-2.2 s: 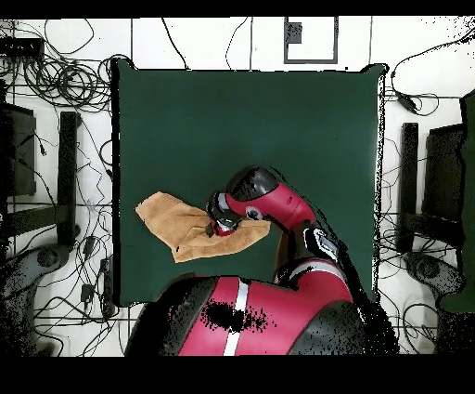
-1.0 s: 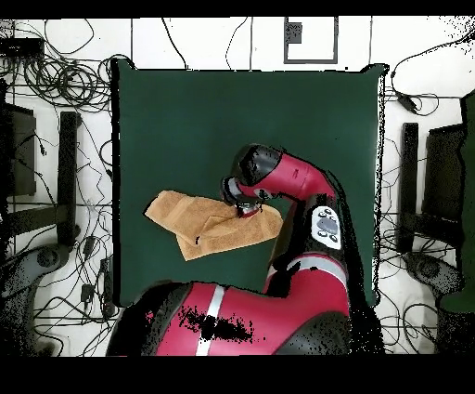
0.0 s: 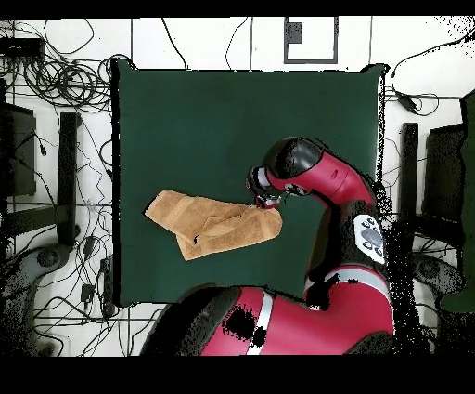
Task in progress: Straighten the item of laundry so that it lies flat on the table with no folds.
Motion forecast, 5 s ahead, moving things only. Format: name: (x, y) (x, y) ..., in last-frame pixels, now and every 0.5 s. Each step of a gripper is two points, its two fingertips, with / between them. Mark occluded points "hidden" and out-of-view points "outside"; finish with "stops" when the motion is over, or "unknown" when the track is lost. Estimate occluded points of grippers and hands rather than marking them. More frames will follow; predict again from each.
robot gripper: (250, 199)/(256, 208) (250, 192)/(259, 205) (250, 188)/(261, 204) (252, 187)/(262, 204) (257, 198)/(266, 215) (264, 213)/(272, 231) (270, 205)/(277, 223) (272, 192)/(279, 210) (271, 191)/(278, 210) (271, 191)/(278, 210) (275, 193)/(284, 210)

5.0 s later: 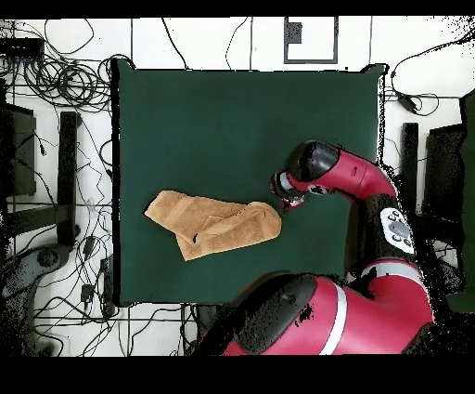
robot gripper: (275, 193)/(284, 210) (286, 196)/(296, 213) (289, 189)/(297, 209) (283, 190)/(289, 211) (269, 193)/(275, 213) (268, 188)/(275, 209) (263, 189)/(269, 210) (253, 186)/(258, 207) (246, 189)/(251, 208) (239, 209)/(243, 218) (238, 210)/(242, 217)

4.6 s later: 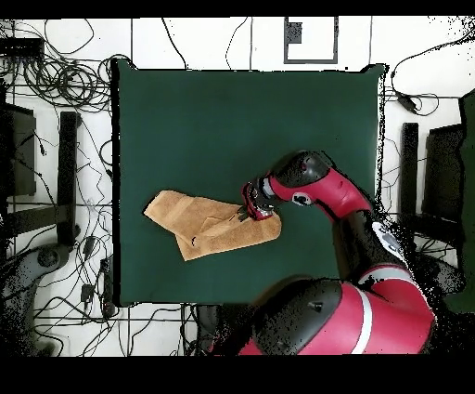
tan towel: (212, 224) (212, 224) (222, 221) (238, 207) (249, 205) (255, 208) (262, 210) (280, 213) (291, 213) stops
robot gripper: (237, 213)/(241, 220) (238, 209)/(242, 216) (251, 191)/(255, 198) (270, 174)/(273, 180) (280, 173)/(284, 179) (286, 182)/(288, 189) (297, 190)/(297, 197) (321, 193)/(321, 200) (342, 199)/(343, 208) (344, 190)/(345, 209) (330, 168)/(339, 185)

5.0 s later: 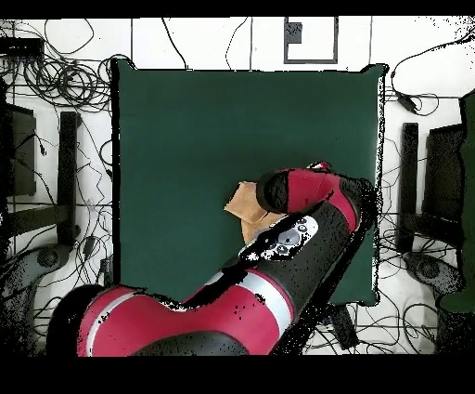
robot gripper: (330, 168)/(339, 185) (320, 155)/(332, 172) (303, 143)/(315, 160) (285, 134)/(296, 151) (269, 130)/(279, 148) (253, 140)/(263, 157) (243, 156)/(252, 173) (247, 164)/(256, 182) (256, 178)/(265, 196) (272, 193)/(281, 210) (282, 201)/(288, 211)

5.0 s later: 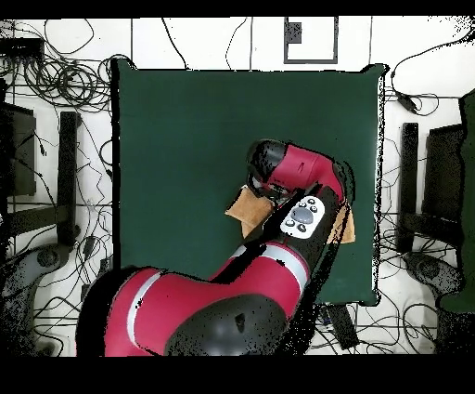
tan towel: (292, 216) (292, 215) (297, 213) (302, 213) (305, 209) (308, 204) (307, 204) (306, 209) (311, 211) (327, 208) (330, 209)
robot gripper: (282, 201)/(288, 211) (287, 198)/(291, 205) (306, 186)/(310, 193) (323, 178)/(326, 185) (328, 164)/(331, 171) (327, 147)/(331, 156) (325, 151)/(330, 162) (326, 170)/(330, 180) (338, 178)/(341, 188) (358, 175)/(361, 186) (354, 178)/(354, 191)

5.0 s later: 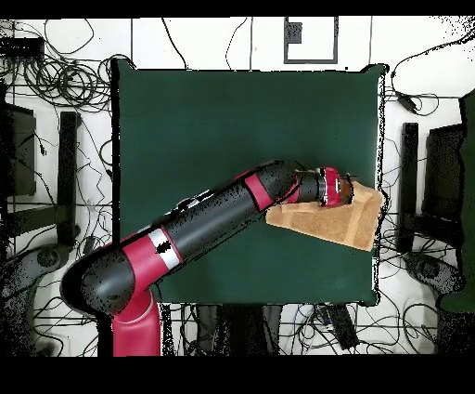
tan towel: (330, 209) (330, 210) (331, 206) (334, 200) (335, 195) (335, 192) (340, 185) (343, 181) stops
robot gripper: (354, 178)/(354, 191) (364, 183)/(359, 197) (359, 158)/(360, 170) (371, 144)/(372, 156) (384, 133)/(384, 144) (372, 128)/(377, 138) (387, 122)/(394, 133) (390, 118)/(399, 131) (328, 101)/(339, 114) (299, 104)/(311, 118) (299, 141)/(312, 153)

